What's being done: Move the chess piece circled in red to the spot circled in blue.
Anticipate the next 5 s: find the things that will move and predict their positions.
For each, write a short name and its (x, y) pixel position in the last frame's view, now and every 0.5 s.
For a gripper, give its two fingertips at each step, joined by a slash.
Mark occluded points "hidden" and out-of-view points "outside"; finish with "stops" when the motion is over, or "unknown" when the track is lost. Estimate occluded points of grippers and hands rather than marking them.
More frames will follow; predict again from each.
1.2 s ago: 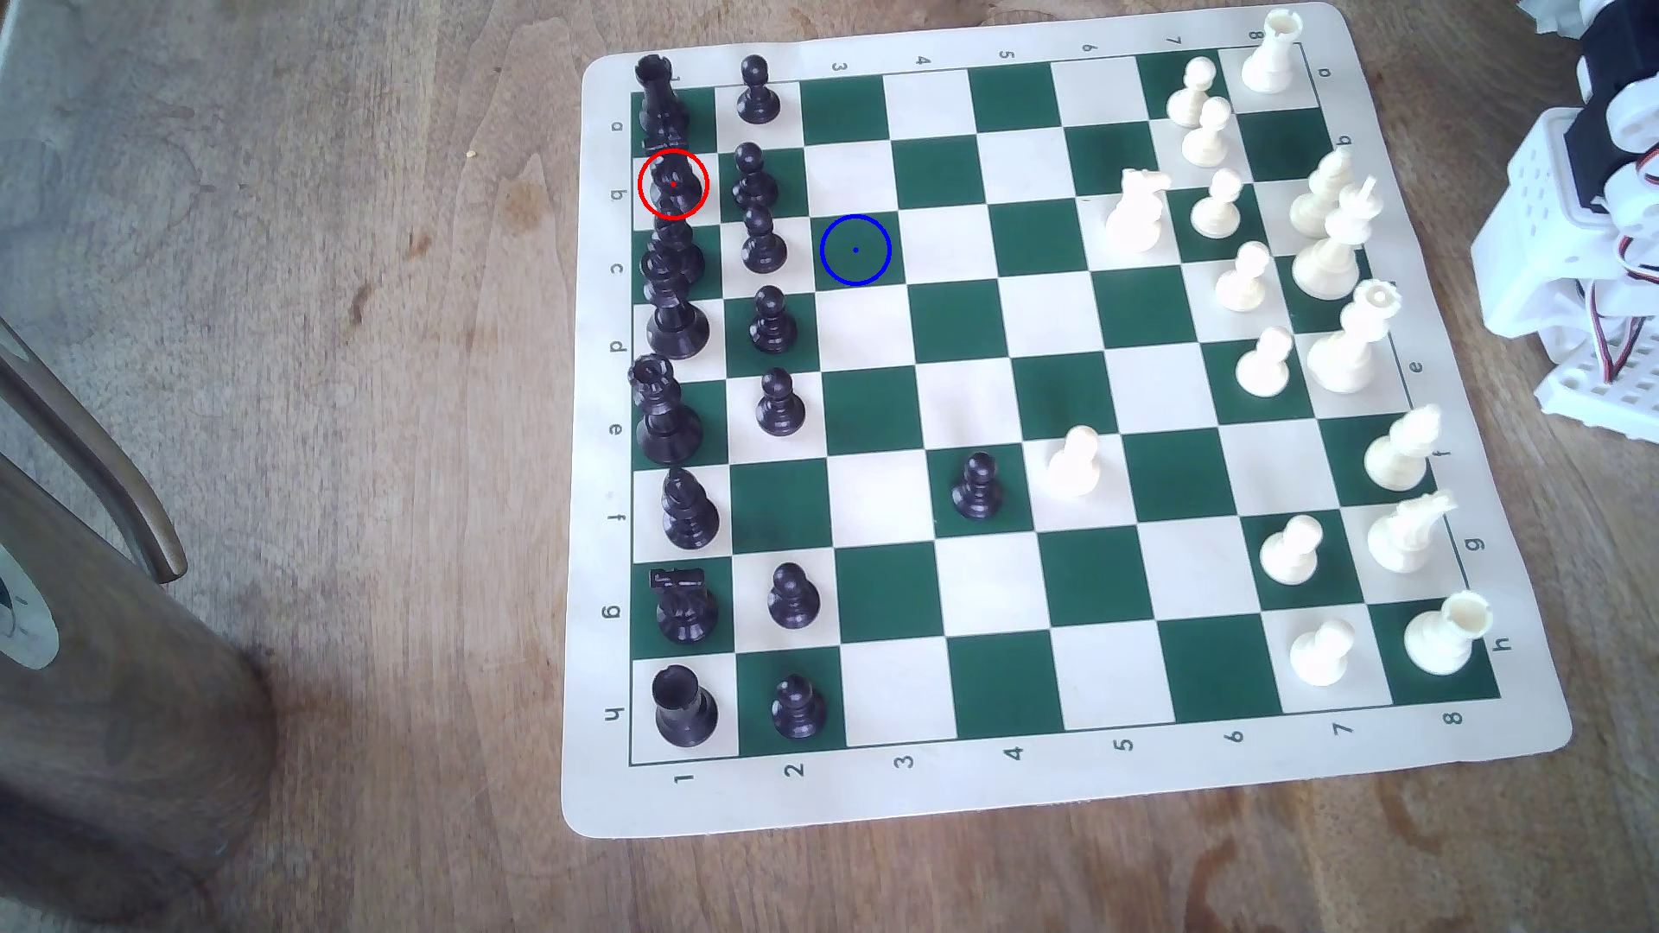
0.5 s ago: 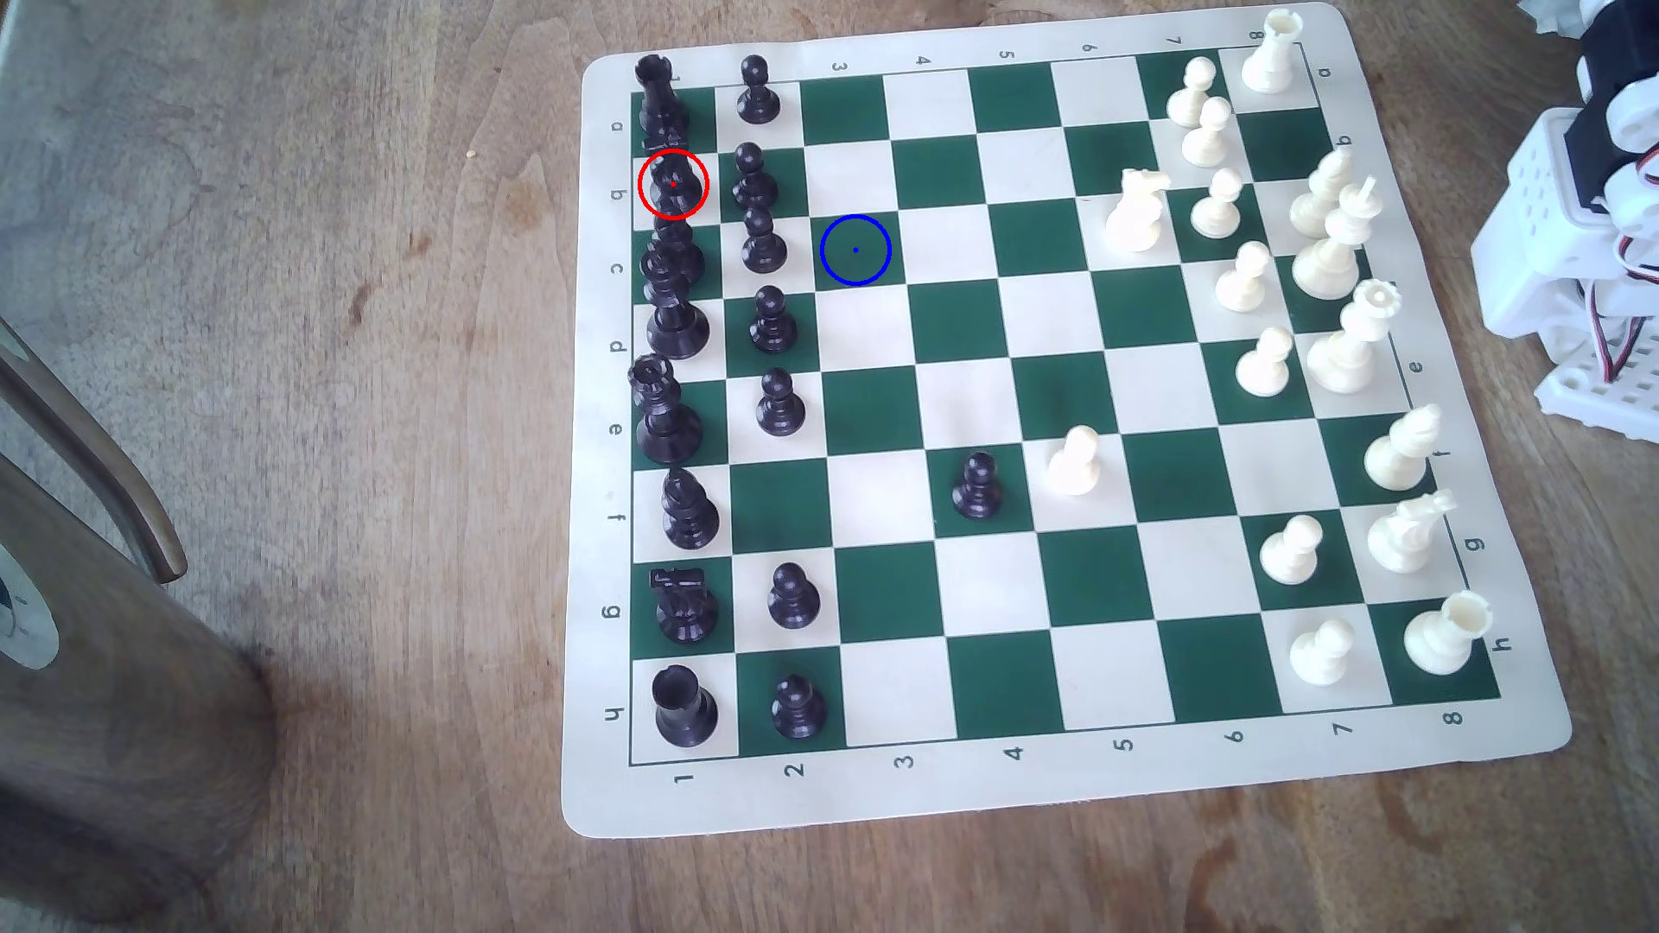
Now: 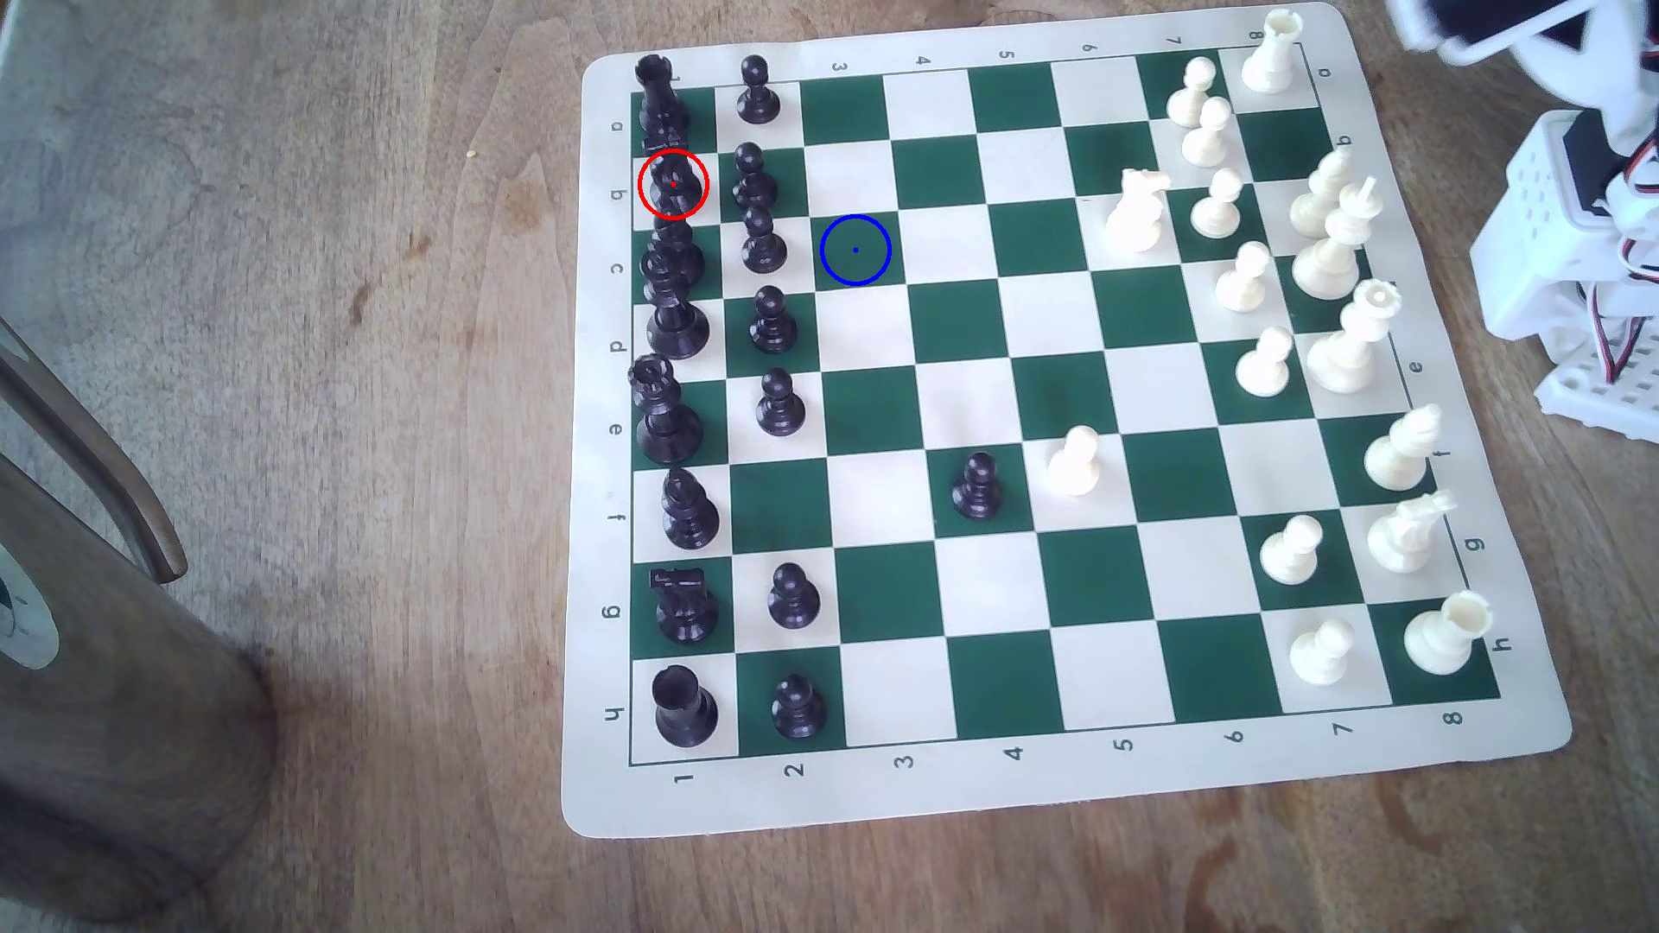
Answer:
black chess knight: (674, 181) (674, 181) (674, 181) (674, 181) (674, 181) (674, 181) (673, 181) (669, 140) (776, 103) (853, 193) (855, 237)
gripper: outside (925, 36)/outside (710, 82)/(714, 53) (675, 119)/(678, 87) (662, 148)/(667, 112) (664, 162)/(670, 127) (662, 167)/(664, 155) (648, 136)/(649, 130) (775, 62)/(776, 56) (861, 211)/(862, 205) (851, 247)/(852, 240)

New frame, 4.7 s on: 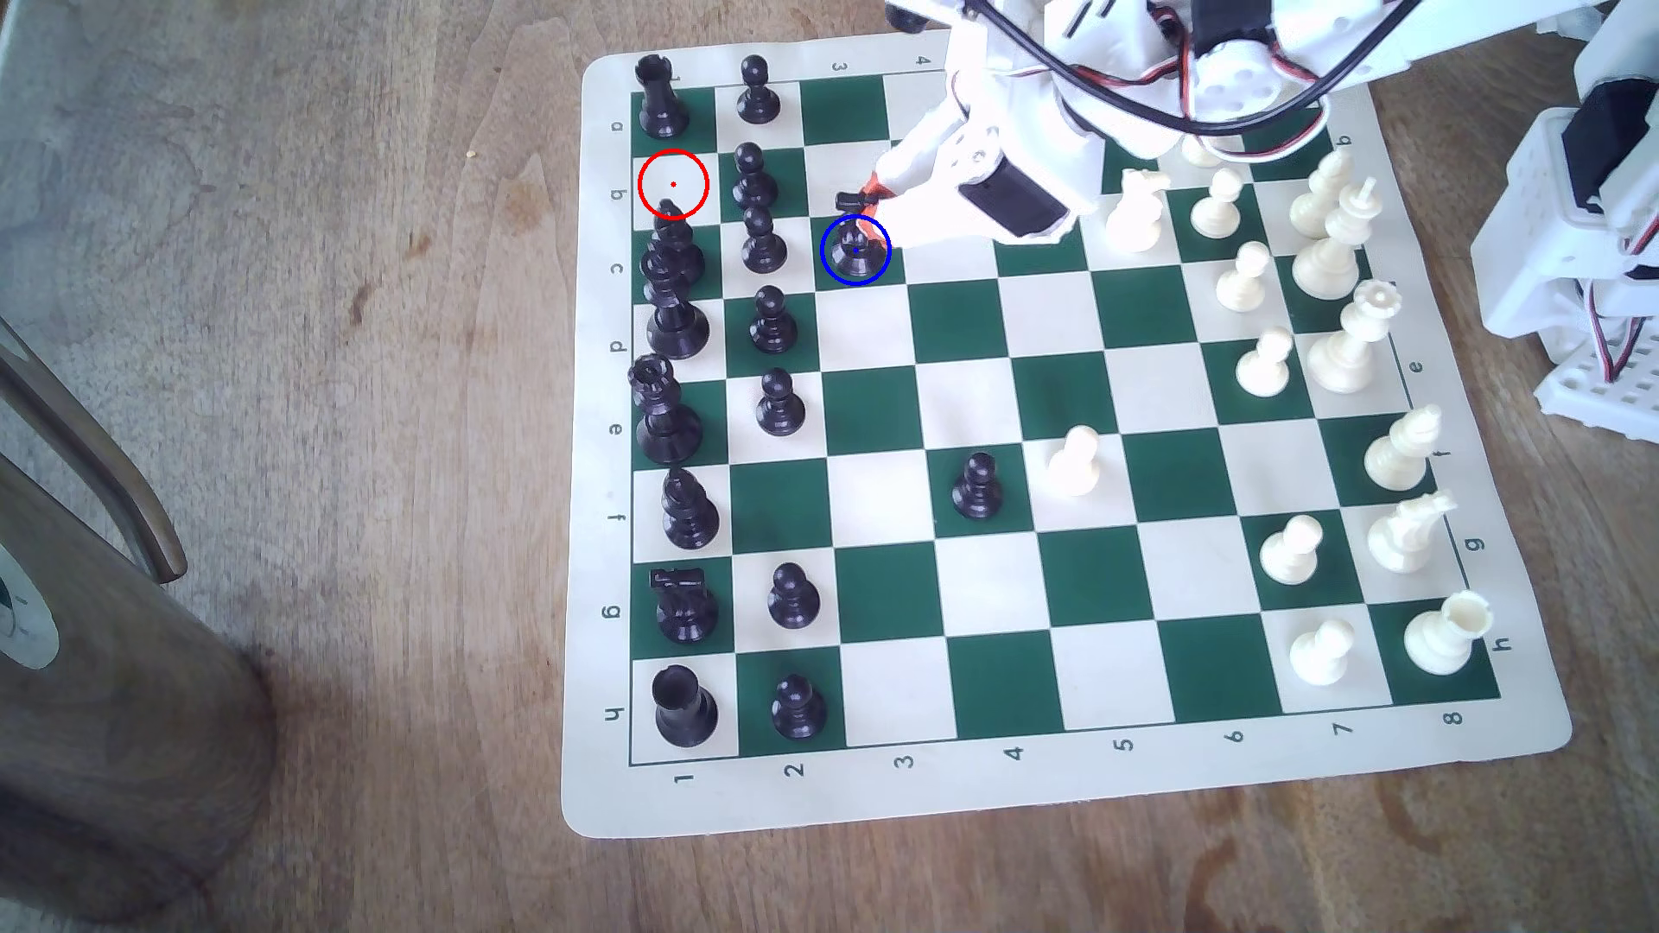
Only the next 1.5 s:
gripper: (847, 239)/(847, 233) (844, 240)/(844, 234) (842, 238)/(846, 191) (863, 158)/(869, 102)

